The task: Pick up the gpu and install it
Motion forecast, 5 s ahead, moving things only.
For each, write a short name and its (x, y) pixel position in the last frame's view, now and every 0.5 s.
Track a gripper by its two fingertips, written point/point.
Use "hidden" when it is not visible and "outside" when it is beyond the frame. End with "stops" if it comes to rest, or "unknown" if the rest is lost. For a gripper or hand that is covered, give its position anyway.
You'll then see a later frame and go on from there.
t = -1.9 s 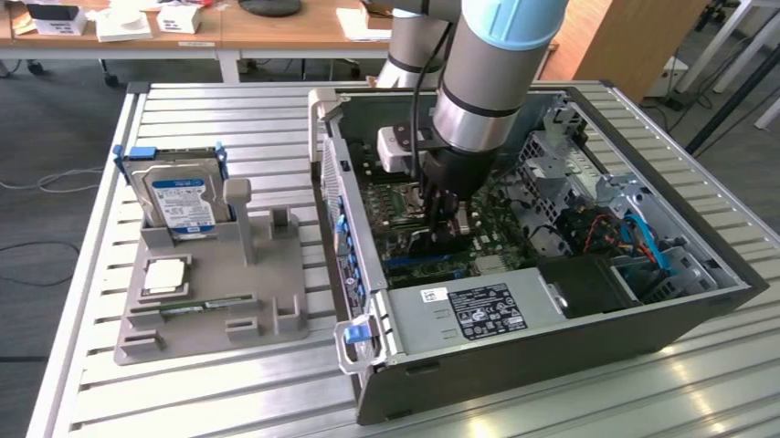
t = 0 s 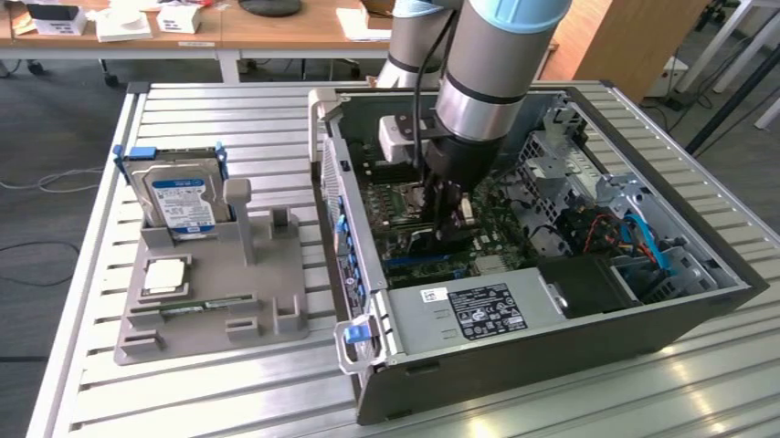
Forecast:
gripper: (427, 221)/(435, 244) (428, 217)/(437, 240) (430, 214)/(438, 236) (431, 211)/(439, 233) (431, 209)/(440, 231) (431, 208)/(440, 231) (431, 208)/(440, 231) (432, 211)/(439, 229) (434, 217)/(436, 223) stops

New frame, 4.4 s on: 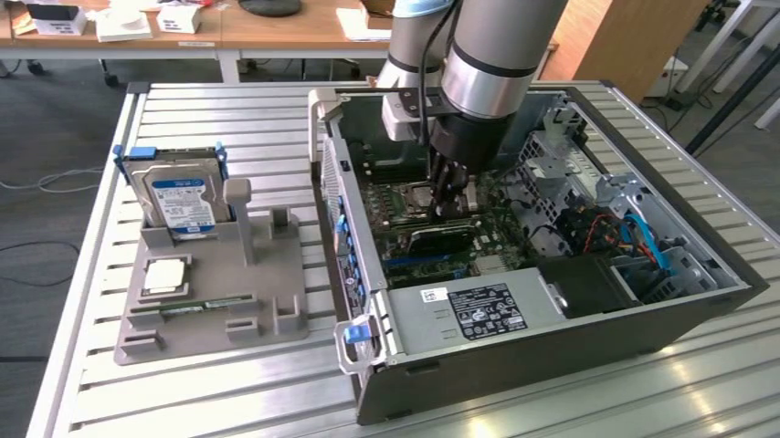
gripper: (435, 220)/(435, 220) (435, 220)/(435, 220) (430, 221)/(430, 221) (420, 222)/(420, 222) (413, 223)/(413, 223) (412, 223)/(412, 223) (408, 223)/(408, 223) stops

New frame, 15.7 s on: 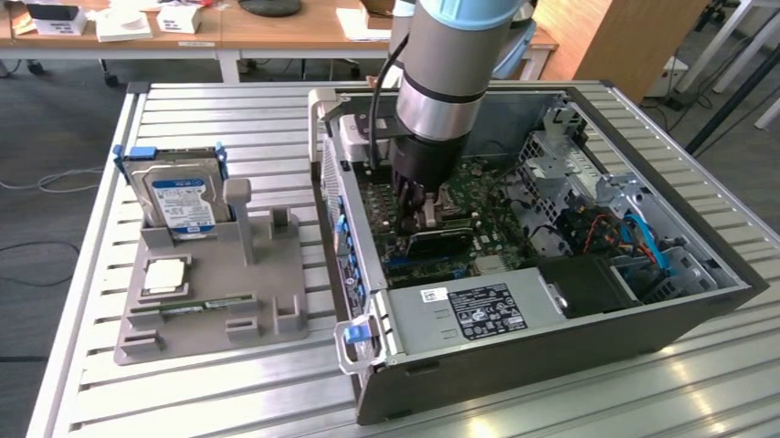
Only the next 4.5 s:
gripper: (402, 232)/(402, 233) (404, 226)/(404, 226) (406, 217)/(406, 217) (408, 208)/(408, 208) (408, 207)/(409, 207) (410, 206)/(411, 206) (417, 205)/(418, 205) (427, 204)/(427, 204) (436, 203)/(436, 203) (440, 202)/(440, 202)

